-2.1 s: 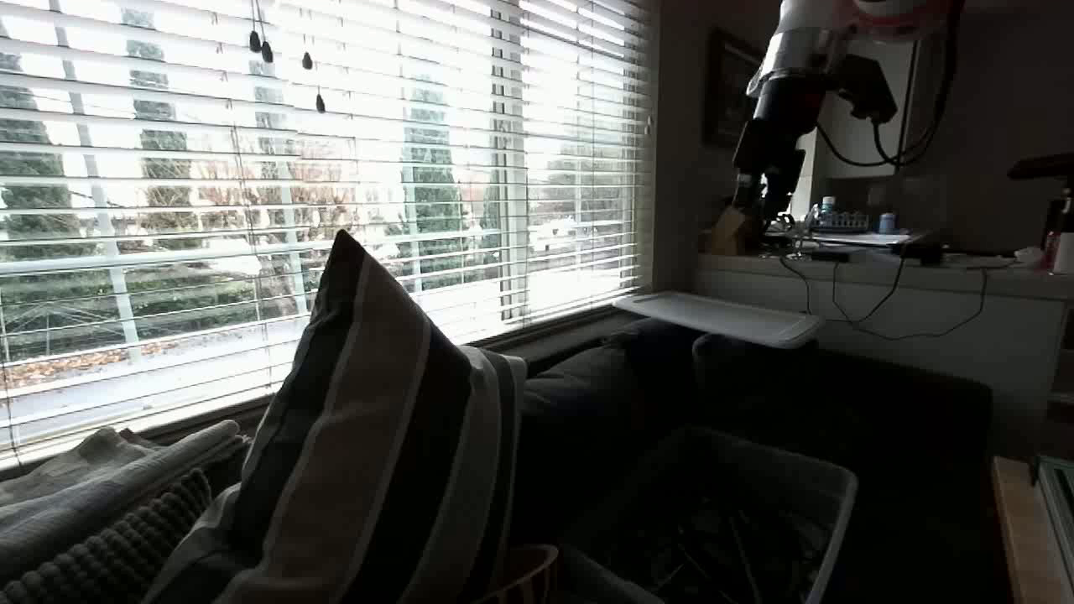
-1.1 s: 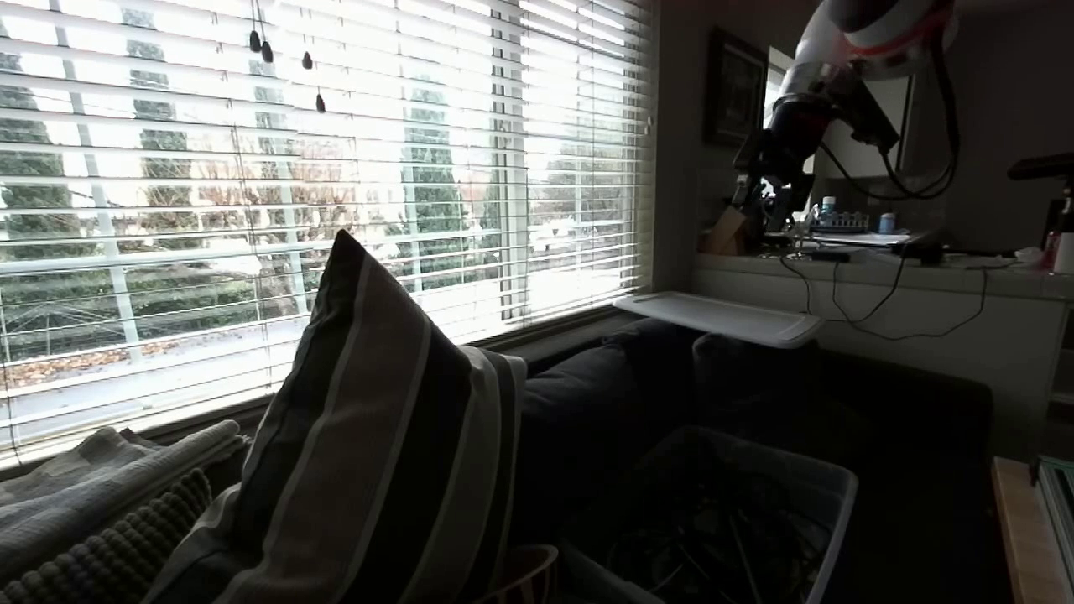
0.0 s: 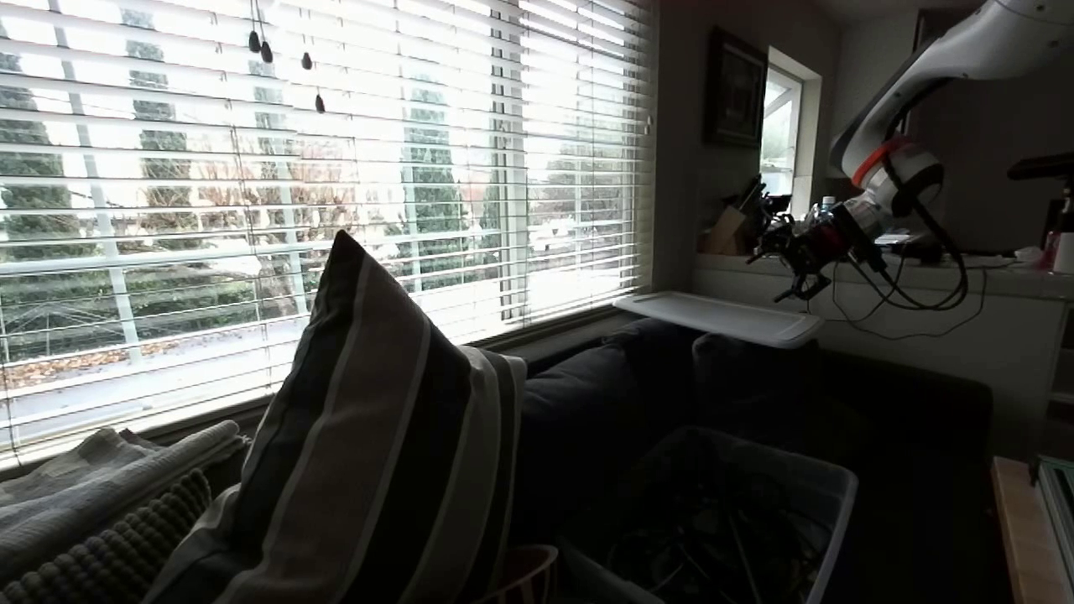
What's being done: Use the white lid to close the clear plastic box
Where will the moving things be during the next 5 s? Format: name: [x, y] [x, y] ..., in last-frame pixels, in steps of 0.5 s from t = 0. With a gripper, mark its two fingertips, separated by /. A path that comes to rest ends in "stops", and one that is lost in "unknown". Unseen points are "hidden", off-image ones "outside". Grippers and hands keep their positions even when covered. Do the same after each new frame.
gripper: [773, 301]/[748, 267] [801, 323]/[776, 290] [796, 320]/[772, 286] [788, 320]/[767, 287] [792, 346]/[775, 315] [802, 352]/[786, 321] [798, 353]/[786, 322] [782, 351]/[776, 321] [779, 343]/[776, 312] [788, 320]/[788, 292] [781, 307]/[782, 297]

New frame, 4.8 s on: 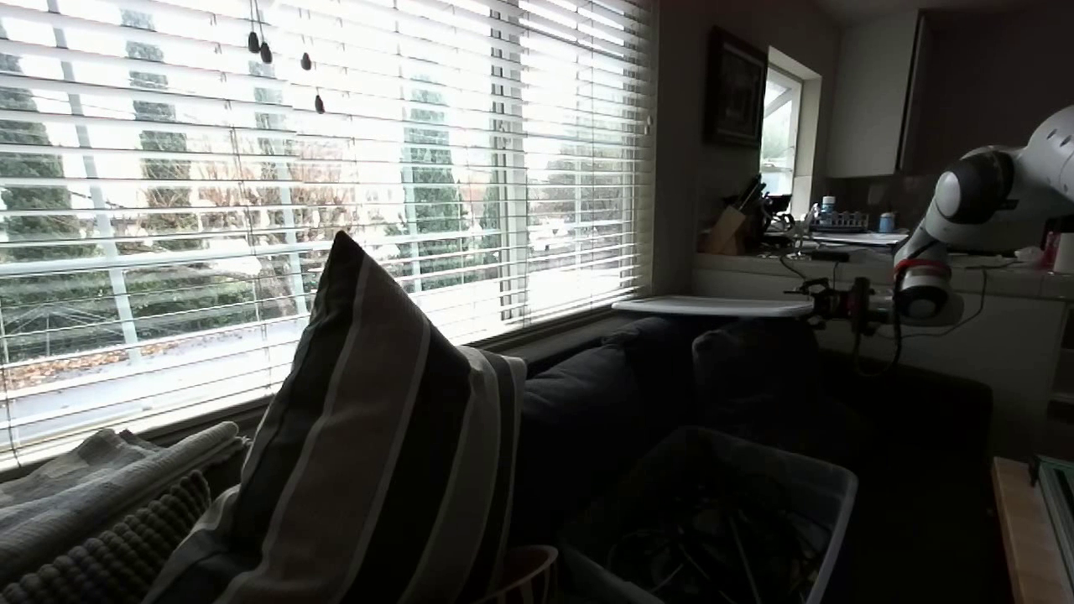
white plastic lid: [713, 305] [712, 301] [715, 293] [723, 298] [733, 313] [741, 339] [767, 392] [777, 414] [778, 416] [781, 431] [770, 452]
gripper: [784, 311]/[784, 294] [781, 303]/[781, 301] [780, 291]/[781, 288] [804, 295]/[804, 292] [824, 306]/[824, 303] [849, 312]/[849, 309] [886, 319]/[886, 315] [903, 318]/[903, 315] [904, 318]/[904, 314] [900, 330]/[900, 326] [887, 357]/[887, 354]

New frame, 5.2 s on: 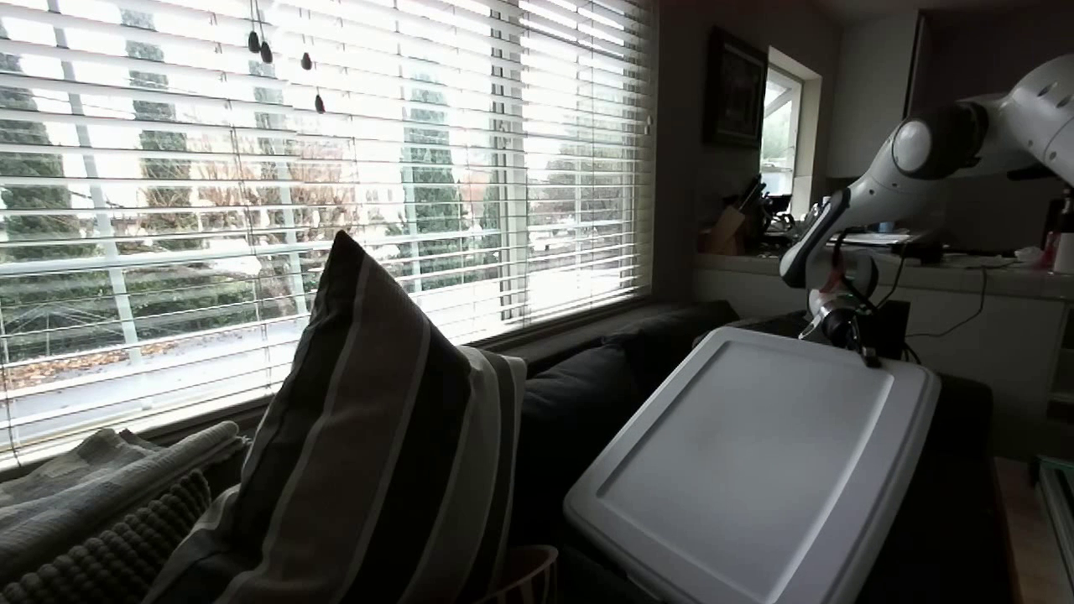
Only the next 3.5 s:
white plastic lid: [764, 460] [755, 475] [751, 477] [742, 485] [735, 500] [730, 513] [726, 525] [723, 532]
gripper: [878, 370]/[878, 366] [869, 397]/[869, 394] [856, 396]/[856, 393] [845, 396]/[846, 390] [844, 392]/[842, 366] [868, 371]/[852, 341] [860, 391]/[830, 360] [865, 430]/[829, 403]

